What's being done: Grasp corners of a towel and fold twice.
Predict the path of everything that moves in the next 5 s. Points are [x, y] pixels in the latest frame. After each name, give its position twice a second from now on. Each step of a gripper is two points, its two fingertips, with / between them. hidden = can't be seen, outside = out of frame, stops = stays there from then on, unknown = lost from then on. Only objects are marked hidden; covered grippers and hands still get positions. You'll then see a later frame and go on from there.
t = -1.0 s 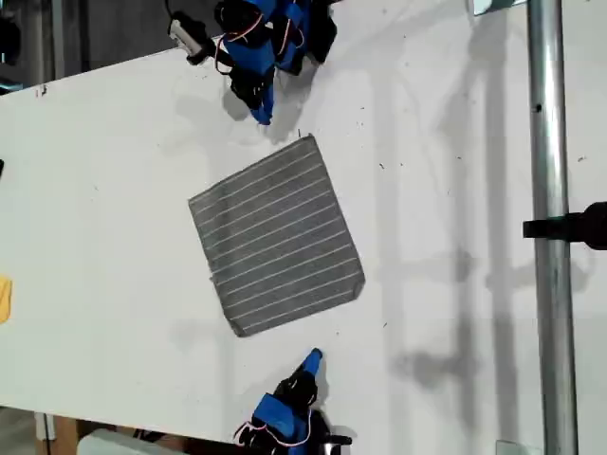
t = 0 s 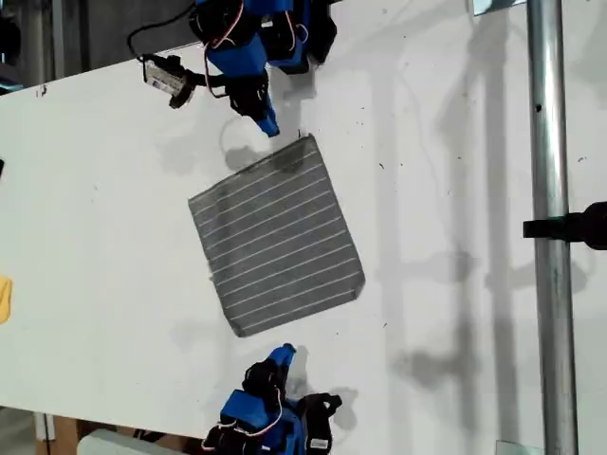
gray striped towel: [276, 237] [276, 237] [276, 237] [276, 237] [276, 237] [275, 237] [275, 237] [277, 236] [286, 240] [302, 252] [278, 268]
robot's left gripper: [291, 345]/[291, 345] [314, 323]/[314, 322] [322, 319]/[325, 310] [321, 322]/[325, 313] [322, 322]/[325, 314] [330, 306]/[338, 291] [335, 286]/[345, 269] [340, 279]/[346, 267] [342, 284]/[343, 284] [369, 309]/[369, 309] [287, 323]/[287, 323]
robot's right gripper: [269, 135]/[269, 135] [273, 135]/[268, 126] [279, 138]/[264, 114] [295, 140]/[281, 121] [300, 149]/[298, 147] [302, 154]/[302, 154] [305, 156]/[305, 155] [309, 157]/[309, 156] [312, 165]/[312, 164] [337, 175]/[336, 174] [250, 207]/[250, 206]

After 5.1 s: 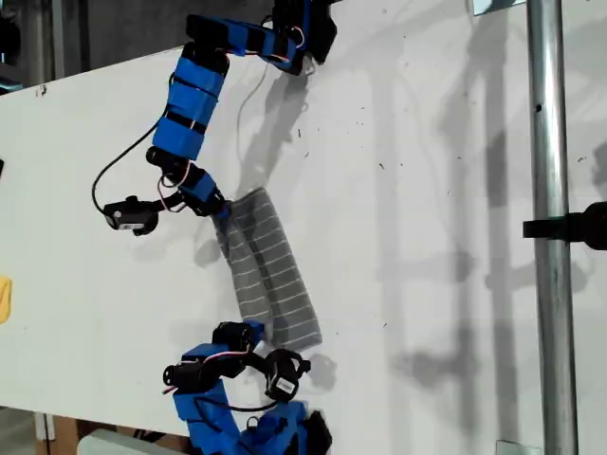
gray striped towel: [268, 272] [267, 273] [265, 273] [264, 274] [263, 273] [263, 273] [263, 273] [267, 274] [279, 253] [293, 228] [305, 206]
robot's left gripper: [265, 329]/[265, 328] [270, 340]/[270, 338] [287, 335]/[288, 331] [289, 353]/[291, 331] [303, 377]/[303, 370] [342, 373]/[342, 373] stops
robot's right gripper: [226, 214]/[226, 214] [228, 212]/[228, 212] [242, 210]/[242, 209] [240, 199]/[229, 177] [231, 141]/[229, 109] [240, 131]/[241, 100] [225, 186]/[223, 157] [245, 209]/[244, 193] [271, 181]/[271, 180] [270, 131]/[270, 130] [280, 228]/[277, 211]

